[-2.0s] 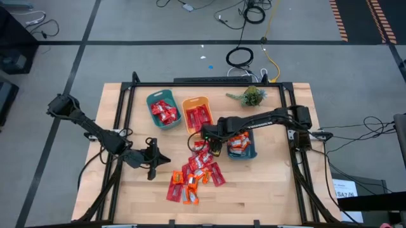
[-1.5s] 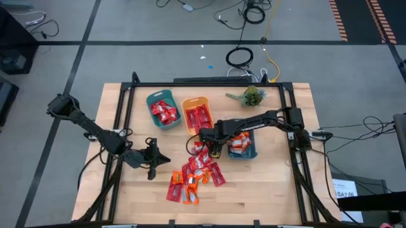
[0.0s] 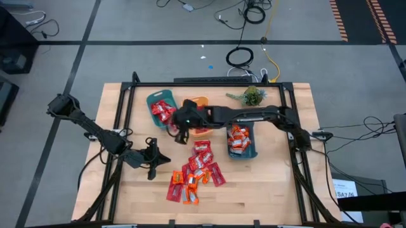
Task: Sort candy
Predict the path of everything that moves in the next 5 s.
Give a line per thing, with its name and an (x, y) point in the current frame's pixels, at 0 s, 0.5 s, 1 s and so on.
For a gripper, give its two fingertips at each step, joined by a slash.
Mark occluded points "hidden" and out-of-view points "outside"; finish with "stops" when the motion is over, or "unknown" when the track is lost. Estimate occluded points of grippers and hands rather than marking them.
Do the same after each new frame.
small red candy packet: (173, 124) (167, 119) (162, 114) stops
robot's right gripper: (173, 122)/(173, 122) (160, 110)/(160, 110) (161, 110)/(163, 106) (164, 113)/(167, 106) (174, 124)/(177, 116) (182, 130)/(184, 122) (198, 144)/(200, 135) (210, 156)/(212, 148) (215, 171)/(216, 162) (223, 166)/(226, 158) (217, 175)/(218, 167)

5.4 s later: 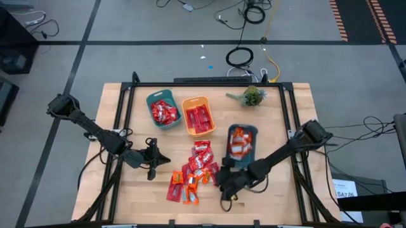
blue bin of orange candy: (241, 146) (241, 148) (241, 148) (246, 144) (247, 143) (247, 143) (246, 142) (241, 135) stops
robot's right gripper: (214, 184)/(215, 175) (217, 182)/(217, 173) (217, 180)/(219, 172) (221, 177)/(222, 169) (233, 169)/(236, 161) (247, 171)/(251, 164) (246, 165)/(247, 161) (246, 153)/(246, 153) (243, 149)/(243, 149) (244, 153)/(244, 150) (240, 155)/(241, 149)

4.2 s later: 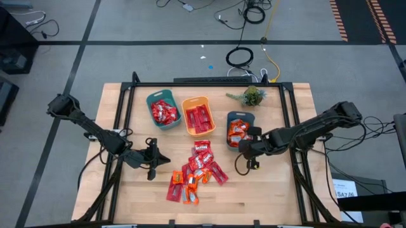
long red licorice packet: (218, 173) (218, 173) (218, 173) (218, 173) (218, 173) (218, 173) (218, 173) (218, 173) (217, 173) (213, 162) (207, 142)
robot's right gripper: (243, 149)/(243, 149) (243, 154)/(243, 150) (232, 157)/(232, 151) (216, 157)/(217, 151) (215, 153)/(216, 146) (214, 151)/(217, 138) (216, 168)/(221, 155) (219, 183)/(225, 171) (217, 181)/(222, 173) (226, 174)/(226, 173) (213, 147)/(213, 147)

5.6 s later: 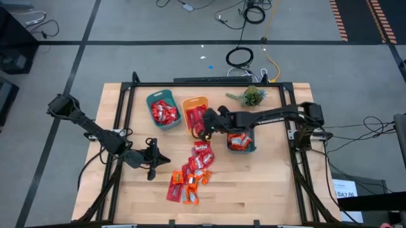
red Skittles packet: (195, 163) (195, 163) (195, 163) (195, 163) (195, 163) (193, 162) (190, 157) (180, 135) (169, 119) stops
robot's right gripper: (204, 123)/(204, 122) (200, 126)/(204, 120) (205, 138)/(209, 132) (206, 157)/(208, 149) (199, 166)/(199, 158) (197, 168)/(197, 160) (195, 162)/(195, 161) (184, 137)/(184, 136) (167, 114)/(168, 113) (165, 112)/(168, 107) (169, 113)/(173, 104)

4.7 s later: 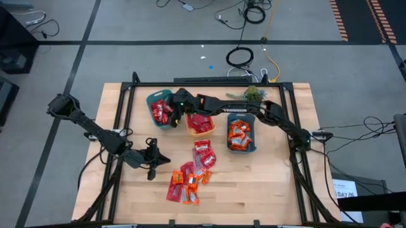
slim orange candy: (206, 177) (206, 177) (206, 177) (206, 177) (206, 177) (204, 177) (199, 177) (213, 155) (238, 130) stops
robot's right gripper: (164, 112)/(168, 104) (176, 119)/(179, 109) (196, 142)/(198, 134) (208, 168)/(209, 160) (209, 177)/(208, 169) (208, 178)/(207, 172) (205, 174)/(205, 173) (221, 154)/(221, 154) (242, 136)/(242, 136) (243, 138)/(246, 134) (243, 146)/(246, 140)

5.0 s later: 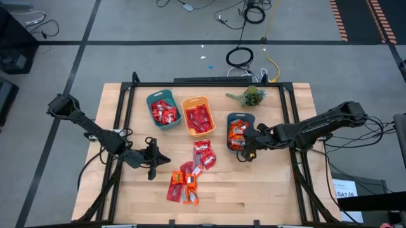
square orange candy packet: (178, 177) (178, 177) (178, 177) (178, 177) (179, 178) (179, 178) (180, 179) (200, 156) (224, 127) (239, 124) (242, 127)
robot's left gripper: (171, 160)/(171, 161) (170, 160)/(171, 161) (170, 154)/(171, 160) (172, 159)/(173, 166) (180, 173)/(181, 180) (178, 178)/(179, 184) (177, 178)/(178, 178) (192, 159)/(192, 159) (221, 127)/(221, 127) (236, 126)/(236, 126) (237, 127)/(237, 131)
robot's right gripper: (243, 146)/(246, 140) (245, 149)/(247, 144) (246, 157)/(248, 151) (244, 166)/(247, 159) (240, 170)/(242, 163) stops

